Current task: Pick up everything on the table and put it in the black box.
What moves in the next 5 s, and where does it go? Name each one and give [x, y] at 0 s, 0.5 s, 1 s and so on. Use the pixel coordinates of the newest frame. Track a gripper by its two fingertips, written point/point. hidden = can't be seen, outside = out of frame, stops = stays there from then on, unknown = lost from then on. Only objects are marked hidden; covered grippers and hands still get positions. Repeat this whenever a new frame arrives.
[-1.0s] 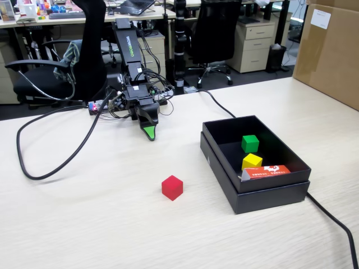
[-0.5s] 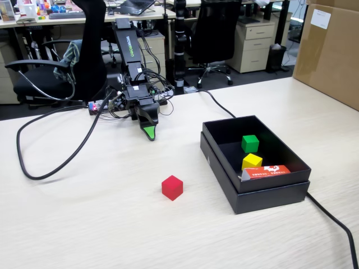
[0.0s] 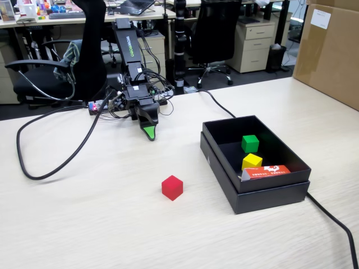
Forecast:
red cube: [172, 188] [172, 188] [172, 188] [172, 188] [172, 188] [172, 188] [167, 183] [188, 138] [229, 113] [227, 149] [228, 150]
black robot gripper: [152, 140]/[153, 139] [155, 140]/[156, 138] [154, 127]/[159, 120] [157, 148]/[167, 147] [161, 175]/[176, 184] [165, 186]/[179, 197] [163, 184]/[169, 193] [184, 140]/[196, 147] [224, 118]/[239, 119] [223, 151]/[236, 158] [200, 140]/[209, 145]

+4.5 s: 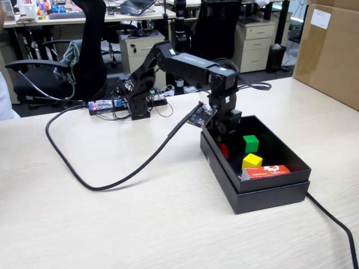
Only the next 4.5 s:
black robot gripper: [223, 151]/[236, 158] [200, 140]/[209, 145] [178, 129]/[183, 131] [156, 119]/[157, 118] [156, 126]/[157, 125] [156, 133]/[157, 132] [155, 140]/[156, 138] stops

